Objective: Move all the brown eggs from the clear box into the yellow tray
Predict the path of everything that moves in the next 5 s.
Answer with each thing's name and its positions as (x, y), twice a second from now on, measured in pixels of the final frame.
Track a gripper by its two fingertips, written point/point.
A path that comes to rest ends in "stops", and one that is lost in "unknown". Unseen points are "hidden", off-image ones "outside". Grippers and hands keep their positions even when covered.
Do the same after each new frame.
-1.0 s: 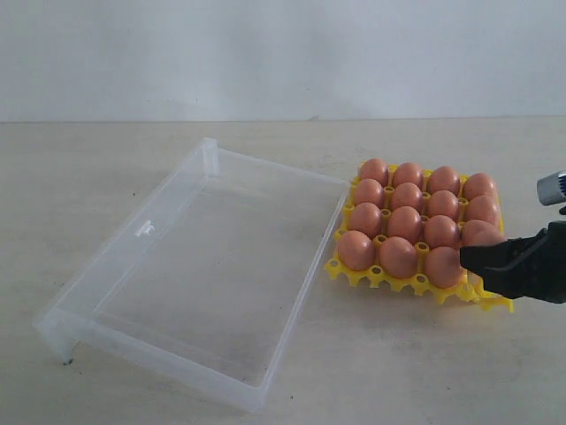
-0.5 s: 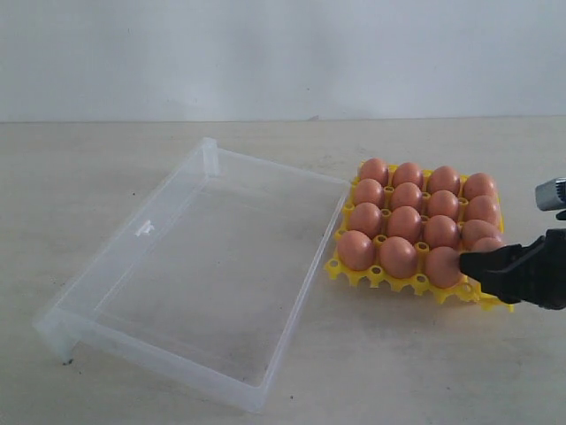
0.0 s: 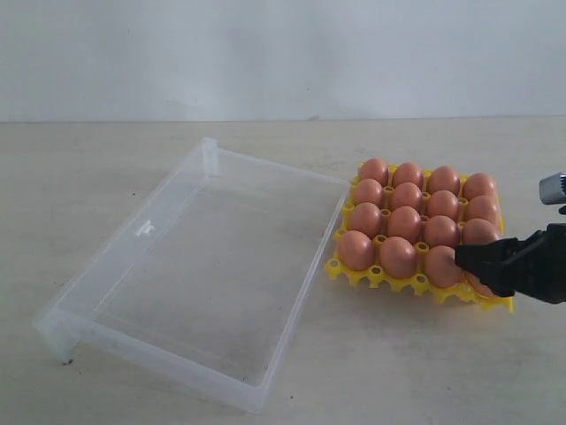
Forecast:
robot's right gripper: (458, 254)/(497, 249) (460, 246)/(501, 243) (489, 149)/(490, 149) outside outside outside outside outside stops

